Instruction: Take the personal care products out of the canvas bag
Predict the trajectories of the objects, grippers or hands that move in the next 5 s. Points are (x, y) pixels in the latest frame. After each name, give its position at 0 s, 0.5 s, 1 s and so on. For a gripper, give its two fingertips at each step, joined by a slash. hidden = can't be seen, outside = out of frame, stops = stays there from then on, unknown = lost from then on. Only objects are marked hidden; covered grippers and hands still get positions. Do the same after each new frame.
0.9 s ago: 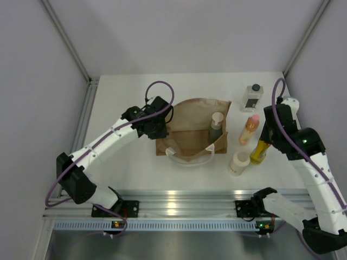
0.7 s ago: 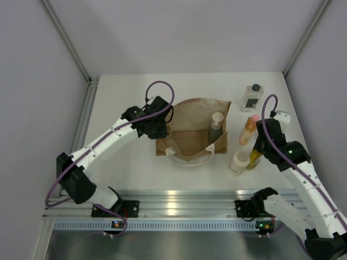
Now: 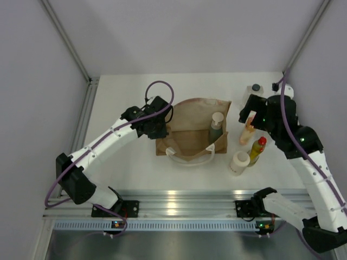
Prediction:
grey-green bottle with white pump: (216, 129) (216, 129) (217, 129) (217, 129) (216, 130) (211, 132) (198, 132) (188, 126) (197, 145) (206, 162) (202, 174)
robot's right gripper: (241, 113)/(262, 118) (194, 116)/(212, 116) (207, 117)/(227, 118) (206, 119)/(225, 119) (212, 117)/(221, 117) (207, 118)/(216, 118) (194, 117)/(203, 114) (184, 108)/(194, 103) (192, 123)/(201, 116) (200, 153)/(207, 145) (195, 166)/(201, 159)

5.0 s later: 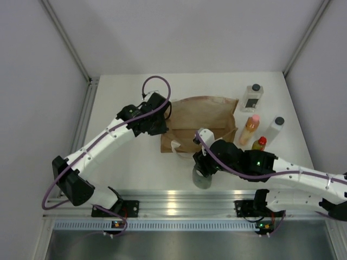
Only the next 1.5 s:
robot's left gripper: (163, 131)/(164, 130) (151, 123)/(171, 120) (100, 107)/(121, 96) (83, 129)/(104, 117)
robot's right gripper: (195, 166)/(201, 159) (186, 155)/(202, 142) (246, 107)/(271, 110) (272, 126)/(299, 130)

